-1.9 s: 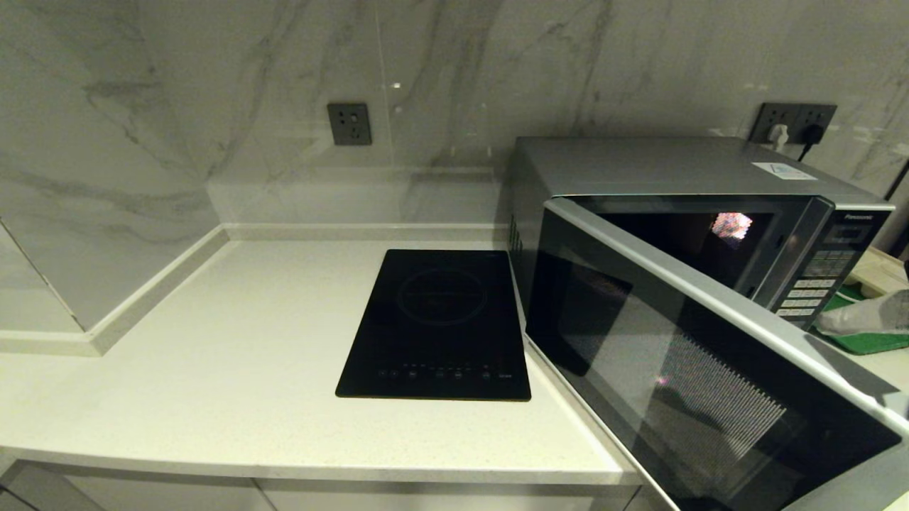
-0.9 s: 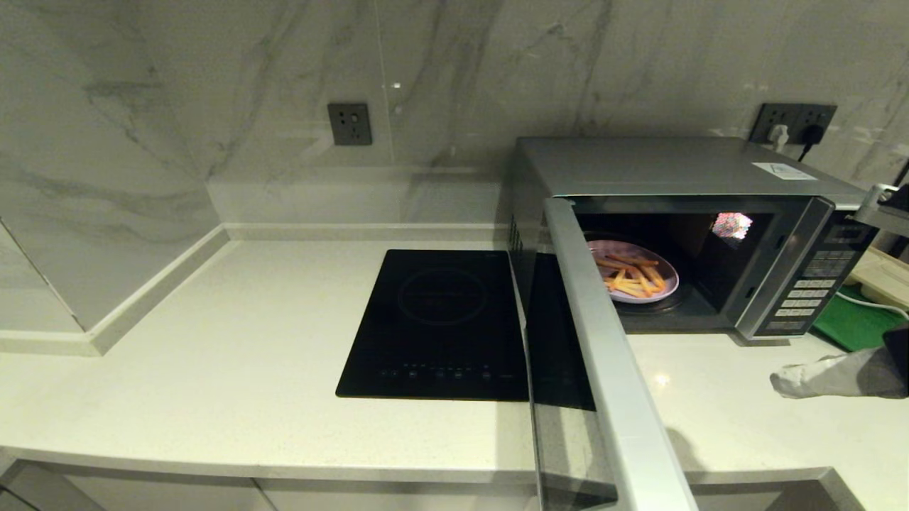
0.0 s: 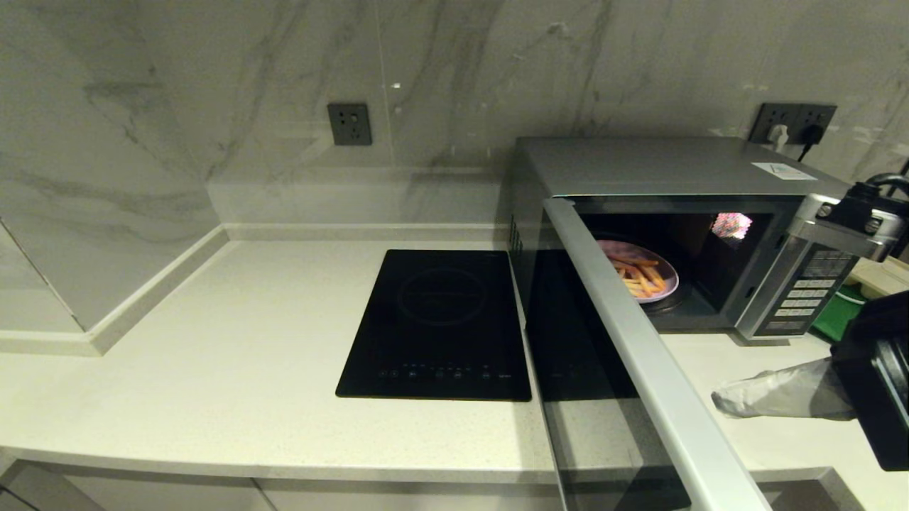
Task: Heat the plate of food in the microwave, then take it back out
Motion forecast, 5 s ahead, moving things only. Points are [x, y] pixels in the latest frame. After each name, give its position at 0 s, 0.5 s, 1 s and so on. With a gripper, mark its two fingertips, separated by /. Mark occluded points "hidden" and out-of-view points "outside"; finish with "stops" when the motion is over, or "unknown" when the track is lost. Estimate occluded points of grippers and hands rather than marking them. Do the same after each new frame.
microwave door: [621, 396] [614, 396] [591, 397] stops
robot's right gripper: [721, 380]/[722, 380] [681, 403]/[682, 402] [655, 406]/[657, 405] [647, 409]/[648, 408] [656, 366]/[658, 365] [734, 253]/[737, 254] [700, 247]/[733, 268] [664, 268]/[701, 312] [650, 268]/[682, 316] [644, 269]/[677, 316] [639, 277]/[672, 322]

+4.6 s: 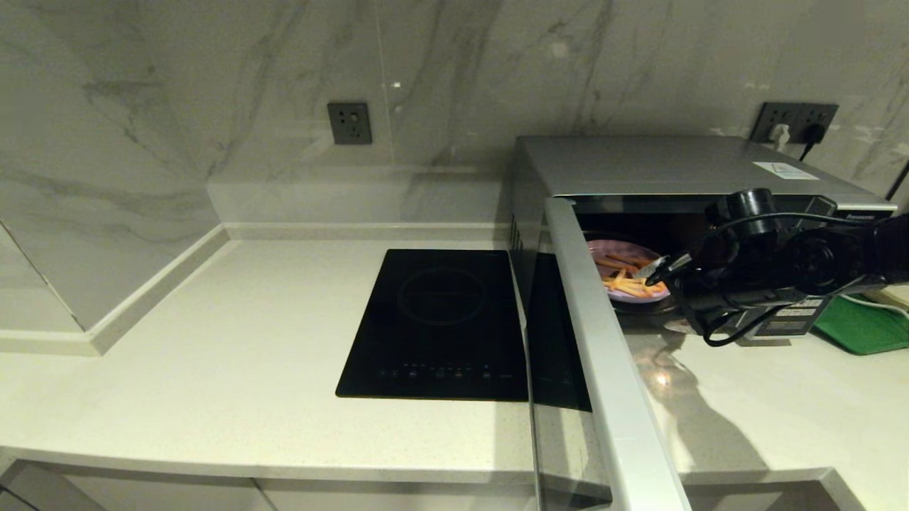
robot's right gripper: [643, 269]/[676, 315] [638, 278]/[671, 323] [643, 284]/[678, 328] [645, 286]/[681, 330] [653, 293]/[690, 338] [658, 296]/[698, 341] [654, 295]/[694, 338] [652, 297]/[693, 340] [662, 305]/[684, 329] [673, 303]/[674, 304] [672, 293]/[673, 294]

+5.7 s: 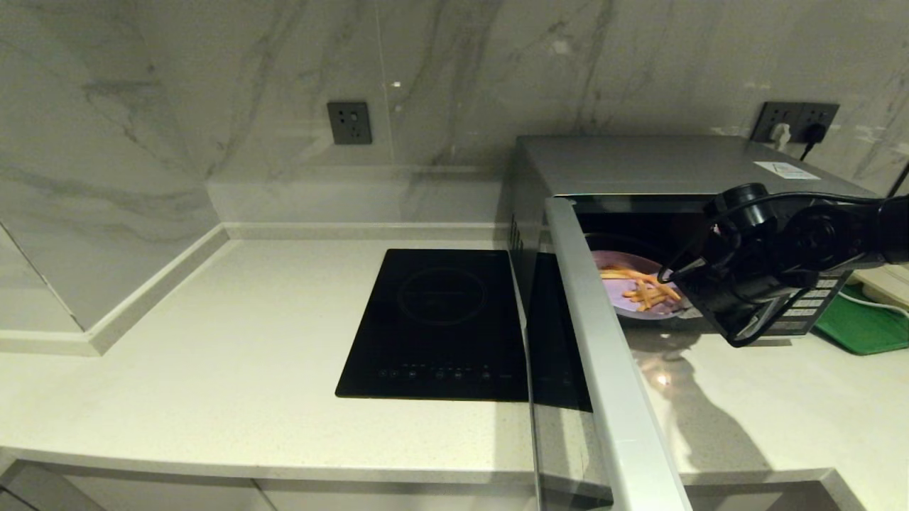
purple plate of fries: [638, 285] [645, 297] [653, 295] [756, 324] [859, 353] [876, 376] [892, 399] [886, 398] [878, 400] [870, 407] [856, 409]
robot's right gripper: [684, 300]/[685, 301] [695, 313]/[696, 314] [717, 314]/[719, 315] [809, 339]/[811, 341] outside outside outside outside outside outside outside

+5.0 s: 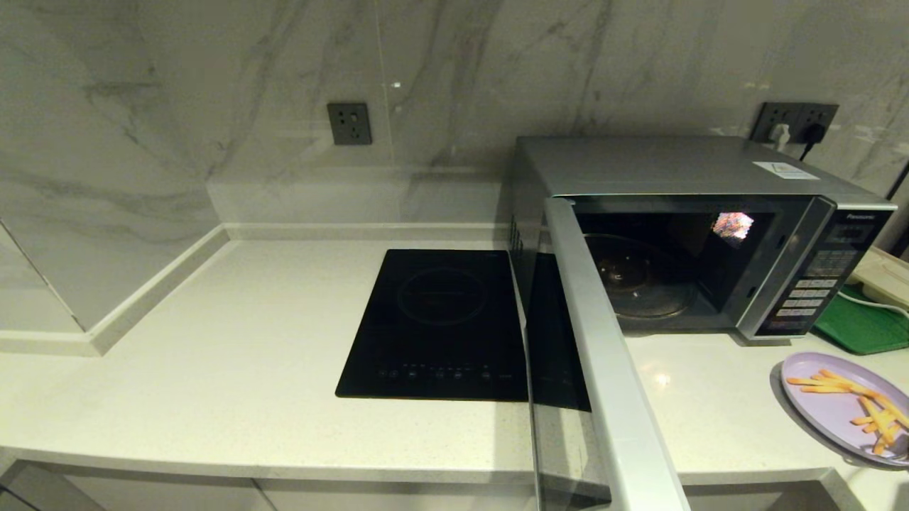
microwave door: [591, 397] [591, 397] [591, 397] [591, 397] [591, 397] [591, 397] [591, 397] [591, 397] [591, 397] [591, 397] [649, 390]
robot's right gripper: outside outside outside outside outside outside [831, 275]/[833, 276] [705, 205]/[708, 206] [593, 247]/[596, 247] [553, 288]/[556, 288] [606, 298]/[609, 298]

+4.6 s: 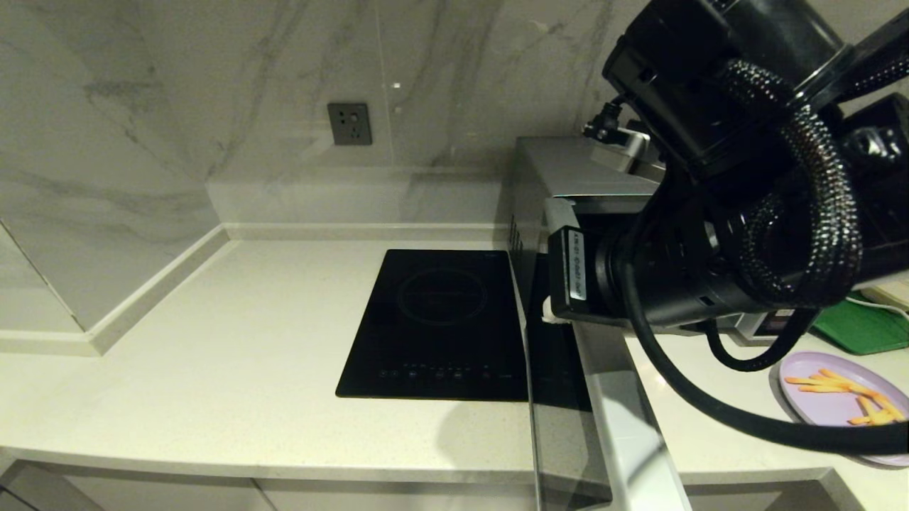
microwave door: [591, 397] [664, 388] [698, 347] [700, 307] [687, 279] [684, 277] [681, 275] stops
robot's right gripper: [558, 294]/[560, 295] [631, 294]/[633, 294] [790, 292]/[793, 293] [894, 304]/[897, 305] [843, 267]/[845, 268] [828, 230]/[830, 232] [810, 224]/[812, 226] [793, 217]/[794, 218] [788, 218]/[790, 219] [829, 244]/[831, 245] outside

